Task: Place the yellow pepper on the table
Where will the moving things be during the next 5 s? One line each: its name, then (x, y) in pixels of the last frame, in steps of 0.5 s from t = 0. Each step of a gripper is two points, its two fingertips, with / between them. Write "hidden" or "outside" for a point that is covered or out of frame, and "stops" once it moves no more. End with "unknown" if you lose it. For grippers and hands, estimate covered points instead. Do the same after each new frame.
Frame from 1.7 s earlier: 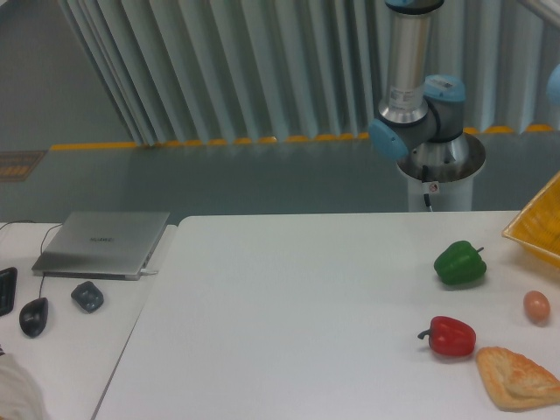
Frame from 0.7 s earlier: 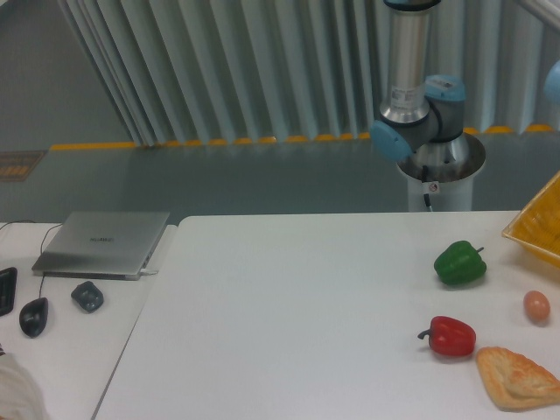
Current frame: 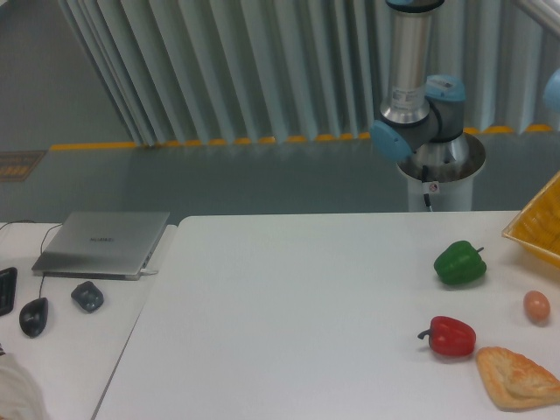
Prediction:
brown egg: (536, 306) (536, 306) (536, 306) (536, 306) (536, 306) (536, 306) (536, 306) (536, 306) (536, 306) (543, 307) (550, 308)
gripper: outside outside outside outside outside outside (558, 258)/(550, 247) (509, 303)/(499, 292) (510, 315)/(481, 284) (508, 310)/(477, 279) (515, 302)/(485, 268)

